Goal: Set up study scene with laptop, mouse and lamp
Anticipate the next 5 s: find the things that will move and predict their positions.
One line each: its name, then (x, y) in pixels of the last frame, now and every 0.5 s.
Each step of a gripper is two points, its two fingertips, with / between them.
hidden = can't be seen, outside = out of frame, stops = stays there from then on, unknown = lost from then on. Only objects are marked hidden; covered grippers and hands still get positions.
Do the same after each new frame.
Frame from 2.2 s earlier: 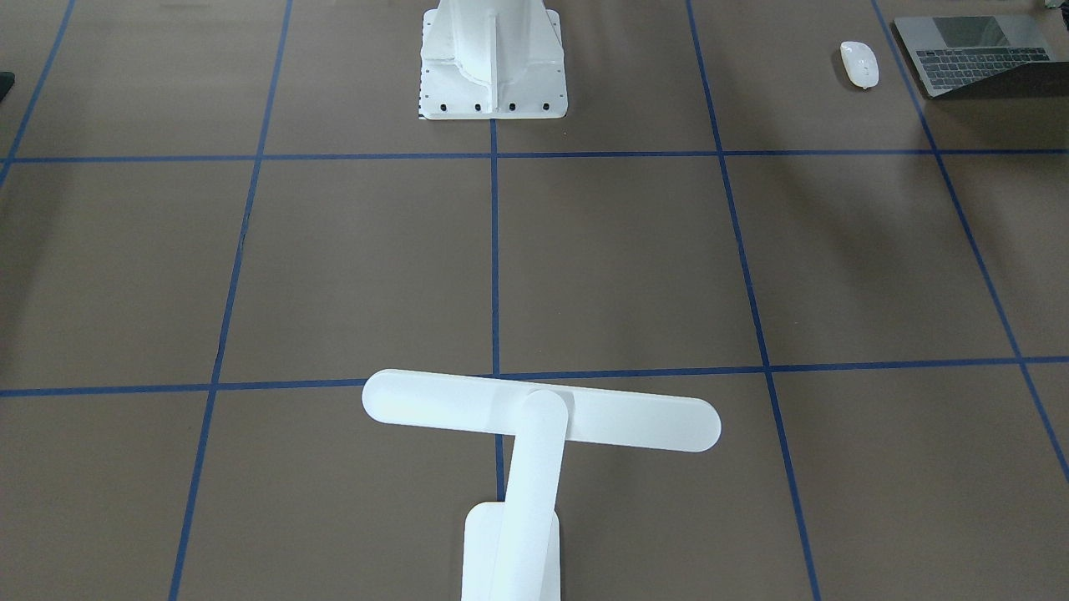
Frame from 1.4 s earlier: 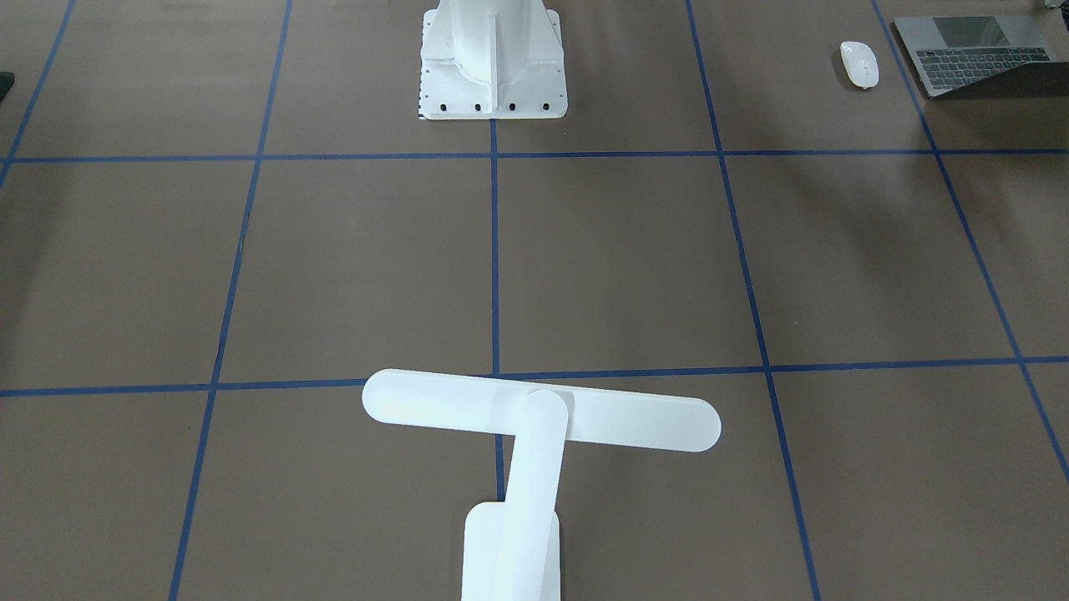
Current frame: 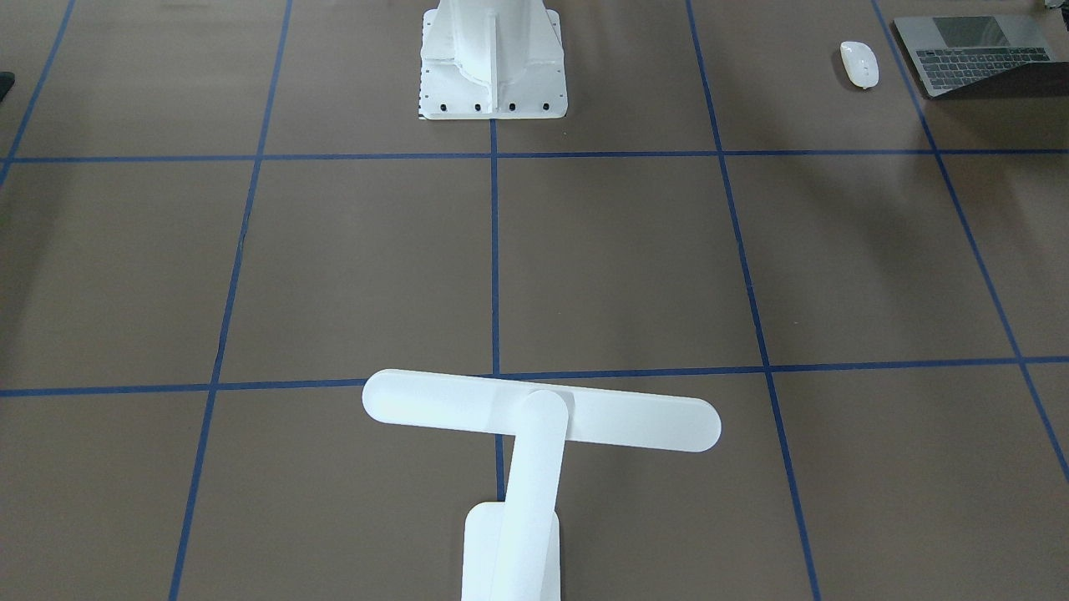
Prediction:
grey laptop: (989, 58) (993, 68) (998, 82) (1005, 127) (1011, 173) (983, 219) (900, 267) (803, 298) (692, 314) (631, 321) (578, 327)
robot's left gripper: outside outside outside outside outside outside (1025, 240)/(1026, 243) (847, 274)/(848, 277) (717, 302)/(717, 305) (618, 342)/(618, 345) (564, 340)/(564, 343)

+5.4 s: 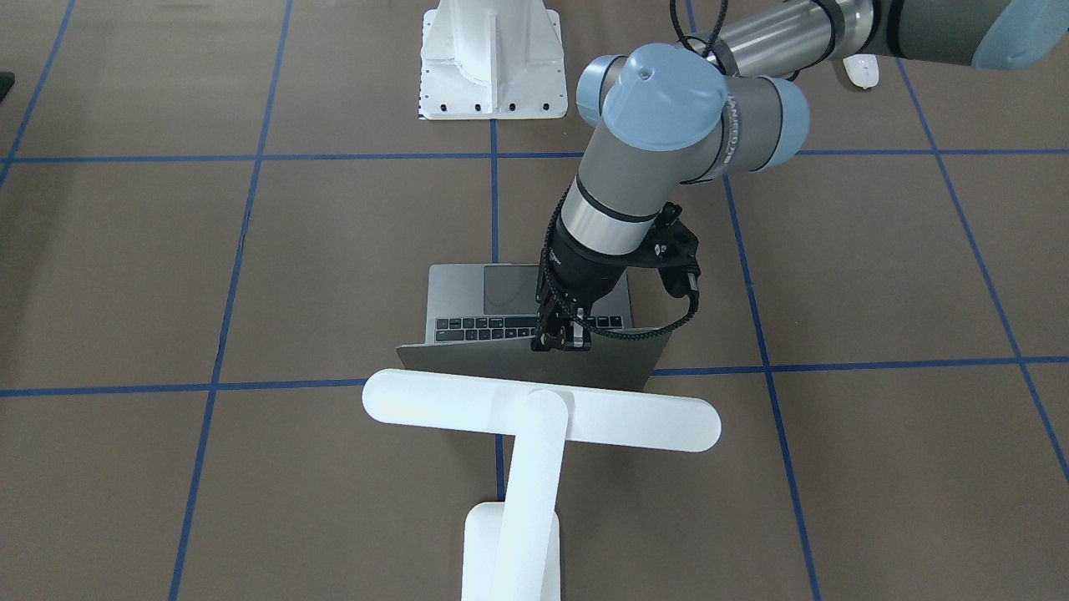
robot's left gripper: (540, 346)/(540, 349) (542, 358)/(543, 363) (544, 325)/(550, 373) (594, 216)/(584, 263) (700, 157)/(663, 184) (830, 169)/(774, 180) (1044, 199)/(973, 195) outside outside outside outside

